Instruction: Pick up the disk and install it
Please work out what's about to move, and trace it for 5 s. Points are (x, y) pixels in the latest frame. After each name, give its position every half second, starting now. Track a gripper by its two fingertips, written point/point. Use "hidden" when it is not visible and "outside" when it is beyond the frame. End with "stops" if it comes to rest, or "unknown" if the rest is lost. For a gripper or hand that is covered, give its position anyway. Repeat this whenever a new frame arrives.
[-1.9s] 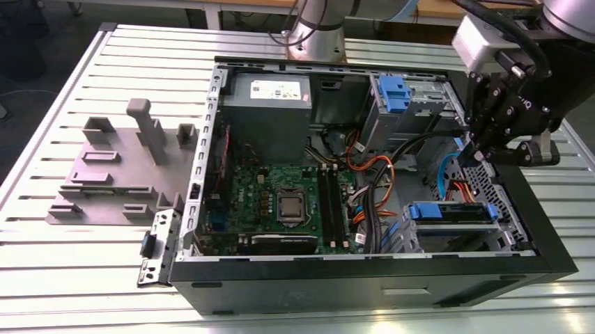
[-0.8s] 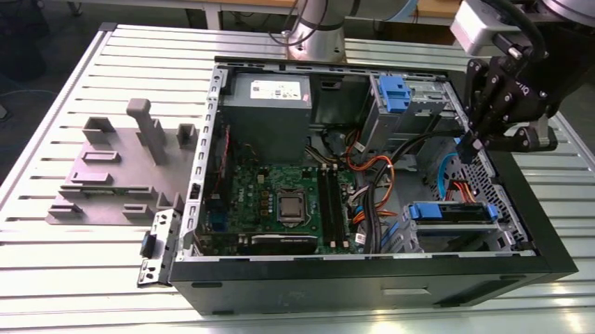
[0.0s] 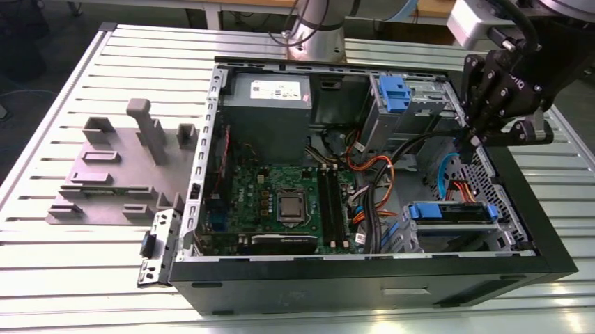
gripper: (462, 146)/(464, 151) (462, 149)/(465, 155) (460, 148)/(465, 157) (458, 148)/(463, 157) (458, 153)/(463, 161) (457, 157)/(463, 166) (458, 164)/(460, 168) (457, 167)/(460, 171) (457, 169)/(459, 173) (456, 175)/(458, 178) (455, 181)/(458, 184)

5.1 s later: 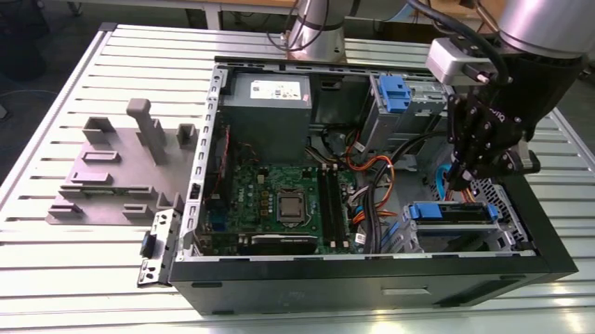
gripper: (455, 182)/(458, 185) (455, 185)/(458, 189) (456, 186)/(458, 190) (453, 188)/(455, 192) (453, 189)/(455, 193) (453, 190)/(455, 194) (453, 192)/(455, 196) (452, 193)/(454, 197) (453, 197)/(455, 201) stops

